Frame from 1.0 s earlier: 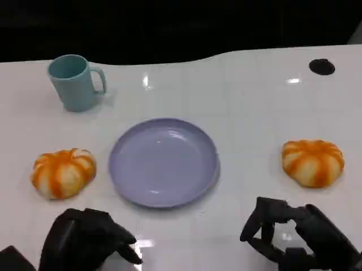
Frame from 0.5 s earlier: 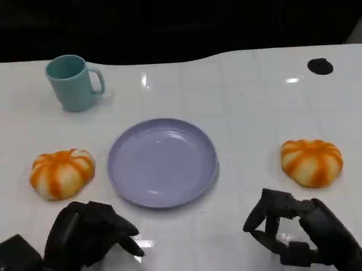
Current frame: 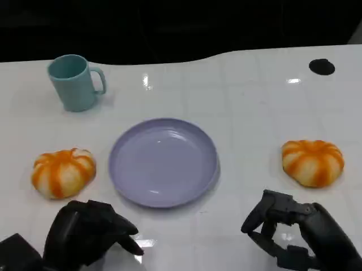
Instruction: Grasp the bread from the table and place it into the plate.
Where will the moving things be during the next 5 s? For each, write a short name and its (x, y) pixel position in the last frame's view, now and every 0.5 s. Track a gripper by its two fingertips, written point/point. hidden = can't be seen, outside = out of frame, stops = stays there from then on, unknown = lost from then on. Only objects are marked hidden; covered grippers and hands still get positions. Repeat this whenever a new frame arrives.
orange striped bread bun: (313, 163) (313, 163) (313, 163) (313, 163) (313, 163) (313, 163) (313, 163) (313, 163) (312, 163) (310, 162) (280, 151)
left gripper: (143, 253)/(137, 231) (140, 256)/(135, 232) (140, 257)/(135, 234) (142, 258)/(138, 235) (141, 262)/(136, 240) (142, 264)/(137, 241) (142, 264)/(137, 242) (141, 266)/(137, 243) stops
right gripper: (248, 233)/(242, 231) (255, 224)/(242, 213) (278, 209)/(252, 172) (299, 191)/(274, 137) (301, 198)/(277, 135) (303, 196)/(281, 135) (307, 192)/(287, 136) (311, 192)/(293, 142) (308, 187)/(292, 147) (303, 185)/(290, 156) (273, 179)/(263, 149)

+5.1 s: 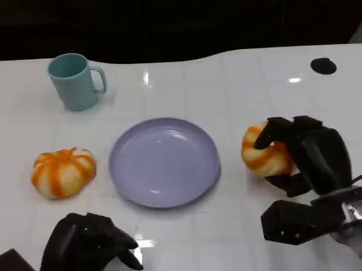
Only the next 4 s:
orange striped bread bun: (273, 148) (227, 147) (191, 153) (172, 164) (167, 176) stops
left gripper: (143, 268)/(137, 246) (143, 268)/(138, 246) (143, 268)/(138, 246) (143, 267)/(138, 245) (144, 265)/(139, 244) (145, 263)/(140, 241) (146, 258)/(141, 236) (145, 260)/(140, 239) (144, 262)/(140, 241)
right gripper: (266, 177)/(256, 147) (223, 175)/(213, 147) (195, 178)/(177, 144) (189, 180)/(163, 138) (196, 184)/(171, 138) (220, 196)/(200, 152) (244, 218)/(225, 188) (253, 233)/(237, 209) (263, 247)/(250, 230)

